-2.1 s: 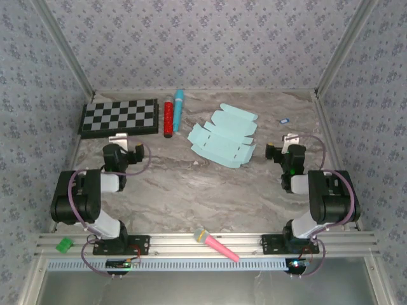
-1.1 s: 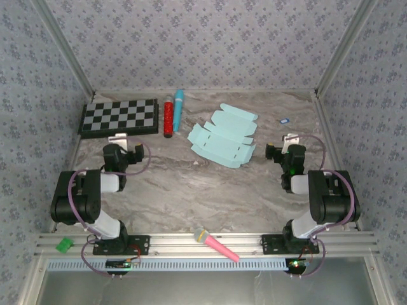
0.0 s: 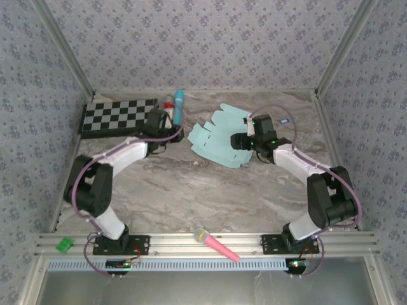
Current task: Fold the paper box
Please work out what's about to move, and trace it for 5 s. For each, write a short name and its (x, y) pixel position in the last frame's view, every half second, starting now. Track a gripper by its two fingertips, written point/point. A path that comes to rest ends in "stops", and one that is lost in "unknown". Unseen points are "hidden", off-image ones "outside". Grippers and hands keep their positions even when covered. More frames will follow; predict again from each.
light blue paper box: (225, 137) (225, 137) (224, 138) (222, 147) (223, 151) (223, 150) (222, 149) (223, 154) (224, 160) (222, 162) (220, 163)
robot's left gripper: (176, 132)/(181, 132) (203, 129)/(203, 129) (203, 142)/(203, 142) (206, 163)/(207, 163) (211, 150)/(215, 151) (212, 124)/(212, 124) (211, 130)/(211, 130) (202, 149)/(202, 149) (212, 172)/(212, 172) (204, 151)/(205, 151) (201, 159)/(201, 159)
robot's right gripper: (235, 139)/(250, 138) (234, 151)/(238, 151) (238, 157)/(241, 157) (244, 156)/(248, 157) (246, 149)/(251, 149) (236, 162)/(238, 162) (233, 163)/(233, 164) (239, 161)/(240, 161) (242, 153)/(244, 154) (241, 150)/(243, 150) (241, 159)/(242, 159)

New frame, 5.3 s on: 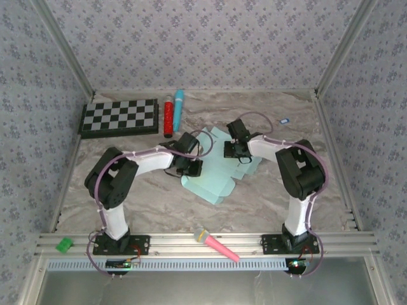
robot's left gripper: (198, 173)/(198, 173) (199, 179)/(199, 179) (198, 146)/(202, 146) (189, 131)/(199, 132) (186, 132)/(196, 133) (189, 131)/(198, 133) (196, 133)/(203, 134) (201, 135)/(208, 135) (196, 129)/(205, 130) (173, 145)/(184, 146) (176, 162)/(187, 161)
robot's right gripper: (231, 153)/(231, 153) (216, 148)/(216, 148) (216, 145)/(217, 145) (218, 152)/(219, 152) (219, 155)/(219, 155) stops

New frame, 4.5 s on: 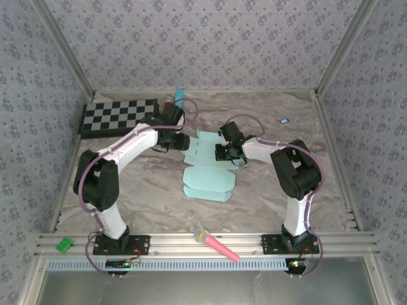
robot's left gripper: (173, 144)/(184, 145) (176, 162)/(187, 161) (181, 163)/(190, 162) (185, 160)/(193, 159) (193, 159)/(200, 159) (196, 161)/(203, 161) (190, 152)/(199, 153) (196, 166)/(196, 166) (197, 176)/(197, 176) (193, 172)/(193, 172) (196, 165)/(197, 165)
robot's right gripper: (219, 155)/(220, 155) (219, 156)/(219, 156) (219, 156)/(219, 156) (219, 156)/(219, 156) (219, 156)/(219, 156) (219, 156)/(219, 156) (220, 155)/(221, 155) (217, 146)/(219, 146) (220, 154)/(222, 154) (222, 158)/(225, 158) (224, 134)/(233, 133)

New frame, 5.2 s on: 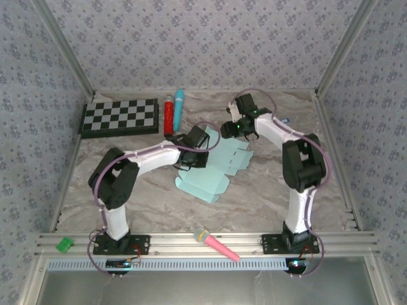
light blue paper box: (211, 163) (211, 163) (211, 163) (211, 163) (211, 162) (209, 157) (211, 155) stops
robot's left gripper: (200, 162)/(200, 163) (203, 165)/(203, 165) (203, 165)/(203, 165) (203, 165)/(203, 165) (203, 165)/(203, 165) (199, 165)/(202, 166) (185, 163)/(190, 163) (186, 170)/(186, 170) (189, 168)/(189, 168) (192, 167)/(192, 167) (194, 166)/(194, 166)
robot's right gripper: (225, 134)/(235, 132) (226, 135)/(236, 133) (225, 137)/(234, 136) (224, 139)/(232, 137) (227, 138)/(230, 137) (229, 135)/(229, 135) (229, 132)/(229, 132) (226, 129)/(226, 129) (224, 130)/(224, 130) (218, 132)/(218, 132) (217, 135)/(217, 135)

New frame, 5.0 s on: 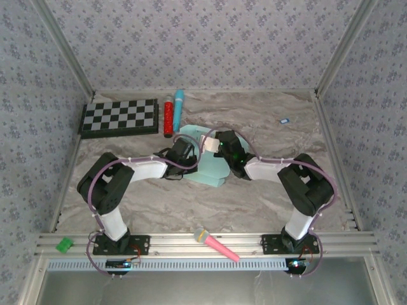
robot's left gripper: (194, 166)/(194, 166) (196, 165)/(196, 165) (194, 161)/(197, 160) (161, 146)/(169, 144) (155, 140)/(162, 138) (164, 134)/(172, 132) (171, 139)/(178, 138) (177, 143)/(183, 142) (182, 143)/(187, 143) (184, 144)/(189, 145) (187, 148)/(191, 150)

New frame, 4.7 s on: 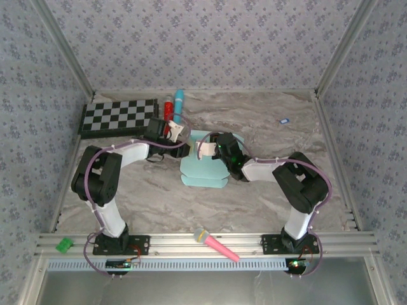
light blue paper box: (209, 158) (207, 157) (207, 156) (207, 156) (207, 156) (206, 156) (206, 155) (206, 155) (205, 154) (201, 154) (196, 154)
robot's left gripper: (186, 148)/(190, 150) (186, 146)/(191, 149) (182, 146)/(189, 149) (174, 140)/(181, 144) (173, 141)/(179, 143) (180, 142)/(186, 145) (185, 141)/(190, 144) (185, 139)/(191, 141) (188, 137)/(191, 139) (187, 137)/(188, 138) (180, 137)/(182, 137)
robot's right gripper: (211, 136)/(211, 135) (211, 135)/(211, 135) (211, 135)/(211, 135) (211, 135)/(211, 135) (210, 135)/(210, 135) (210, 135)/(210, 135) (210, 135)/(210, 135) (210, 135)/(210, 135) (209, 135)/(209, 135) (206, 138)/(207, 134) (205, 137)/(211, 124)

